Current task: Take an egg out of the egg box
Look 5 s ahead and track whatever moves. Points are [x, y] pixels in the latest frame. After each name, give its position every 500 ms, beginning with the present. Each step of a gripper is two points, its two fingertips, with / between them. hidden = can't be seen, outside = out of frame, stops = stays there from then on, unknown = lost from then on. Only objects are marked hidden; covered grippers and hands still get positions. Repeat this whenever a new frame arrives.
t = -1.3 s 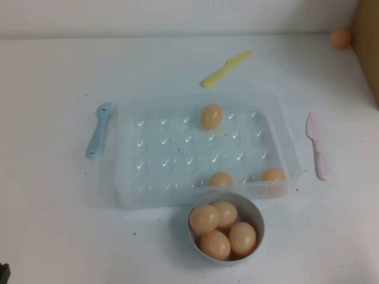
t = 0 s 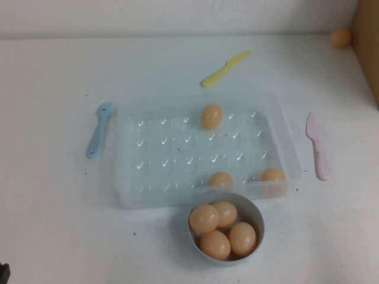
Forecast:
brown egg: [211, 117] [211, 117] [211, 117] [211, 117] [211, 117] [211, 117] [211, 117] [209, 117] [205, 104] [205, 97] [246, 182]
robot's right gripper: outside outside outside [360, 176]/[360, 176] [312, 124]/[312, 124] [234, 108]/[244, 100] [207, 112]/[229, 105] [197, 118]/[218, 113] [197, 113]/[216, 108] [189, 91]/[209, 81] [245, 188]/[265, 172]

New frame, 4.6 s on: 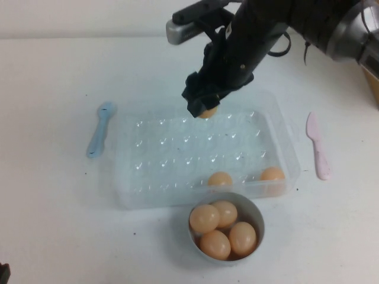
brown egg: [207, 105] [256, 201] [248, 212] [241, 209] [238, 214] [246, 209] stops
robot's right gripper: [194, 108]/[214, 95] [244, 205]/[265, 189] [236, 216]/[256, 202] [230, 215]/[251, 198] [234, 200]/[238, 197] [286, 154]/[286, 153] [336, 164]/[336, 164] outside outside outside outside

